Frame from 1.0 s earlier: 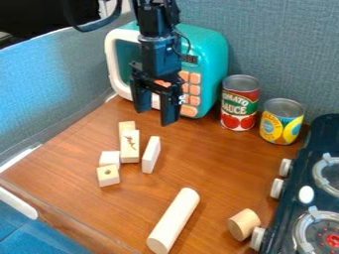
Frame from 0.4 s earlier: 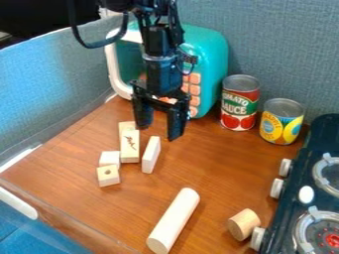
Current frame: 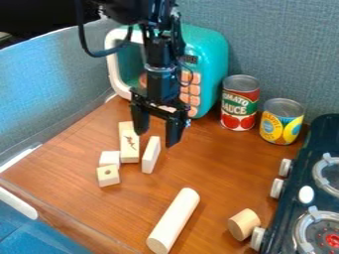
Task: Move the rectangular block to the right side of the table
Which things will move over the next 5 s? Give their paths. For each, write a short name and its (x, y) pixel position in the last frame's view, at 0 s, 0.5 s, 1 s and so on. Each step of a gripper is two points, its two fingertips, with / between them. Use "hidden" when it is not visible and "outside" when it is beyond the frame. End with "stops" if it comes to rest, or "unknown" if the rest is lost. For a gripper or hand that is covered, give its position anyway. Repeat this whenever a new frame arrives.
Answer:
plain rectangular wooden block: (151, 154) (151, 154) (151, 154) (152, 154) (157, 155) (165, 154) (185, 143) (193, 152) (194, 154) (196, 156) (197, 159)
black robot gripper: (140, 134)/(171, 146) (138, 140)/(170, 149) (135, 146)/(169, 152) (135, 151)/(167, 155) (142, 153)/(162, 157) (152, 153)/(161, 158) (172, 144)/(177, 148) (178, 150)/(183, 155) (183, 144)/(186, 153) (188, 138)/(189, 151) (193, 132)/(192, 149)

